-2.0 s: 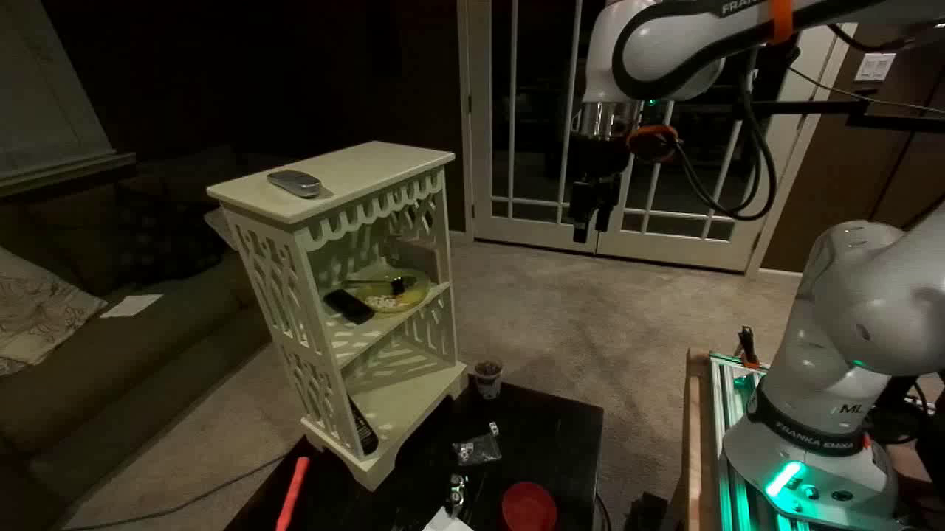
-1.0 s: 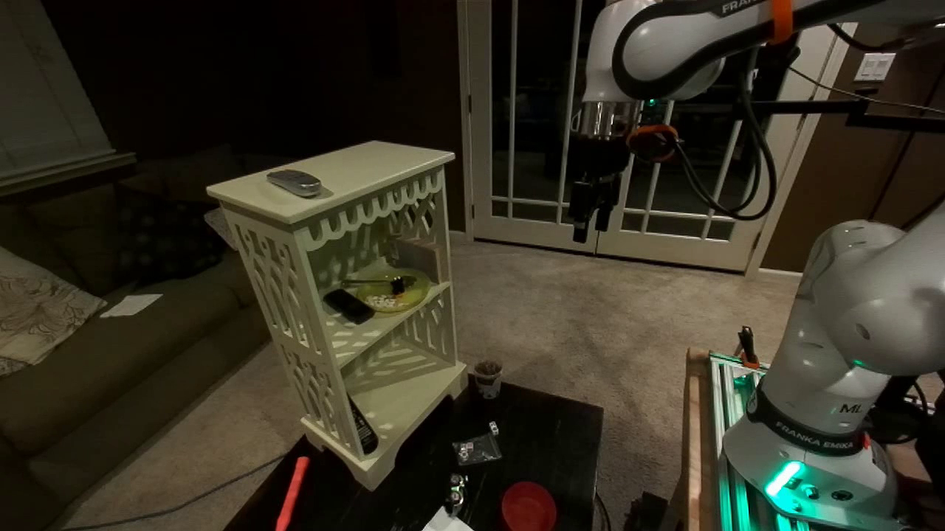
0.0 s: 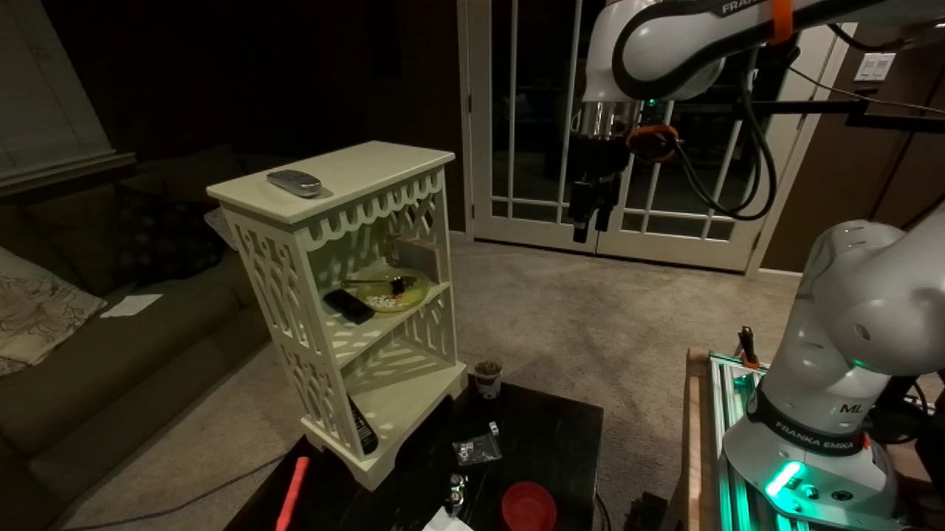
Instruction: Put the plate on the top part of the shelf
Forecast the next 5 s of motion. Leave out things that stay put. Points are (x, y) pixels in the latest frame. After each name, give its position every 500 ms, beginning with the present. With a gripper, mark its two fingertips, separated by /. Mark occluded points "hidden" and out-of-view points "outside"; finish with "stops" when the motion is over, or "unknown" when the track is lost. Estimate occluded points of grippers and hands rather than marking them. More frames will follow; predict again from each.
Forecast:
gripper: (601, 229)/(580, 240) (601, 229)/(580, 240) (601, 229)/(580, 240) (586, 226)/(556, 232) (580, 270)/(539, 282) (565, 286)/(516, 292) (504, 312)/(458, 302) (495, 312)/(450, 300) (480, 323)/(441, 307) (460, 301)/(428, 281) (456, 302)/(423, 283)

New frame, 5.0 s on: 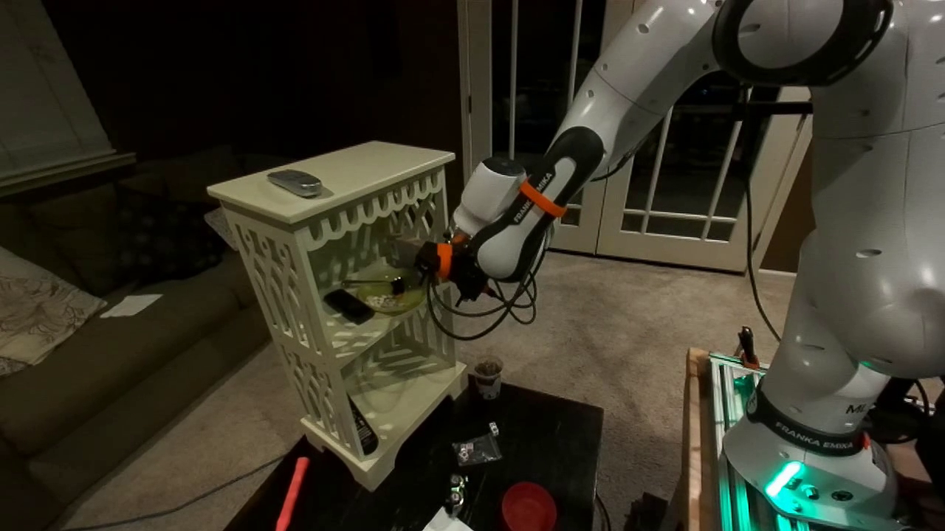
gripper: (456, 302)/(423, 283) (449, 320)/(418, 300) (440, 307)/(411, 287) (432, 317)/(401, 302) (434, 311)/(405, 294) (431, 309)/(406, 292) (426, 310)/(413, 300) (420, 303)/(418, 302) (420, 305)/(419, 304) (415, 299)/(414, 297) (439, 301)/(437, 299)

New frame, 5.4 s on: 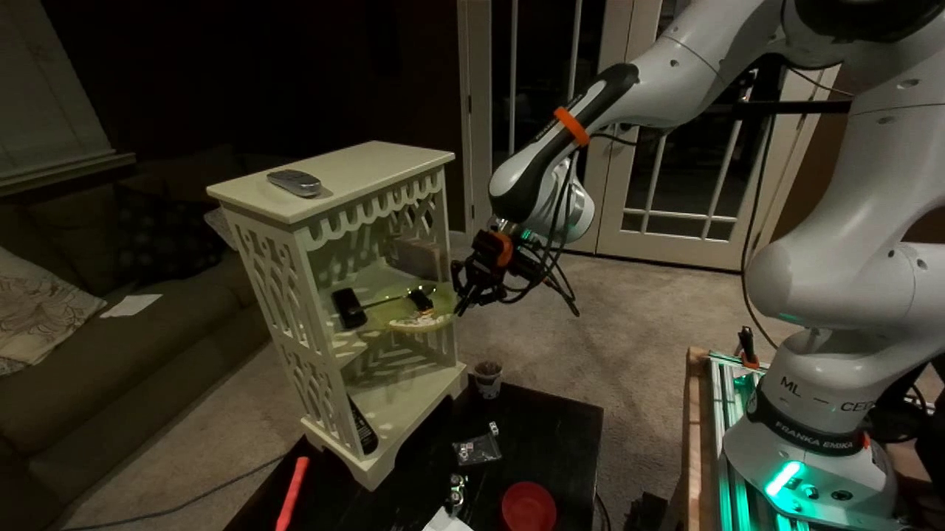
yellow-green plate: (412, 307) (423, 298) (434, 274) (444, 268) (453, 261) (461, 252) (439, 196) (418, 141) (396, 128) (376, 121) (384, 136)
metal utensil: (397, 298) (400, 291) (405, 270) (415, 264) (426, 258) (434, 248) (410, 190) (387, 132) (365, 121) (345, 115) (360, 130)
small black and orange item: (421, 301) (427, 292) (437, 267) (447, 260) (457, 253) (465, 243) (443, 189) (421, 135) (400, 122) (381, 113) (390, 128)
gripper: (459, 313)/(457, 312) (469, 303)/(467, 302) (480, 274)/(478, 273) (497, 249)/(495, 248) (498, 251)/(496, 251) (510, 247)/(508, 246) (497, 194)/(496, 193) (469, 149)/(467, 148) (433, 116)/(431, 115) (430, 122)/(428, 121) (446, 146)/(444, 145)

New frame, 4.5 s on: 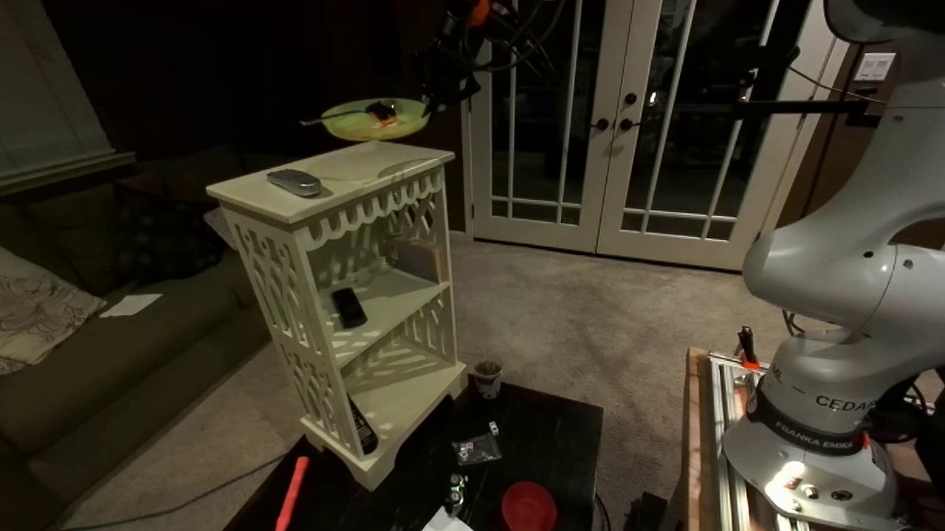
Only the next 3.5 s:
yellow-green plate: (375, 119) (383, 135) (392, 151) (379, 148) (368, 158) stops
metal utensil: (344, 114) (359, 129) (374, 144) (360, 139) (348, 149) stops
small black and orange item: (381, 112) (389, 127) (398, 143) (386, 139) (375, 152) stops
gripper: (430, 122)/(428, 121) (445, 144)/(443, 143) (442, 154)/(440, 153) (424, 151)/(422, 149) (411, 164)/(409, 162) (401, 163)/(396, 159) (423, 133)/(397, 117) (486, 80)/(446, 55)

